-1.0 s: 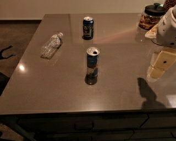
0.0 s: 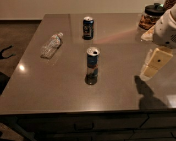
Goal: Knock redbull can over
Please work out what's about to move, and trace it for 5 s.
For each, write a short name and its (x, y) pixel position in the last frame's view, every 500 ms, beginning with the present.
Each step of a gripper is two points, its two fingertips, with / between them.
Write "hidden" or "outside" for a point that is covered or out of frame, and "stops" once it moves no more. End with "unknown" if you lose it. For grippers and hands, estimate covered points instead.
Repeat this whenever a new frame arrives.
slim blue and silver Red Bull can: (93, 63) (93, 63) (93, 63) (93, 63) (93, 63) (92, 63) (91, 63) (91, 61) (96, 54) (100, 51) (100, 50)
white robot gripper with tan fingers: (144, 78)/(142, 38) (126, 78)/(130, 42) (112, 77)/(121, 44) (99, 77)/(113, 46) (87, 76)/(105, 47) (80, 73)/(98, 47) (74, 68)/(90, 49) (78, 61)/(88, 50) (84, 53)/(92, 45) (89, 52)/(95, 44) (90, 53)/(95, 44)

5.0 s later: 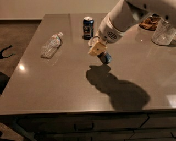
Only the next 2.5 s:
slim blue and silver Red Bull can: (100, 50) (97, 50) (94, 51) (91, 53) (91, 56) (91, 59)
white robot gripper with tan fingers: (90, 53)/(95, 44) (88, 56)/(92, 45) (86, 58)/(90, 46) (84, 61)/(87, 49) (84, 66)/(86, 52) (84, 70)/(86, 55)

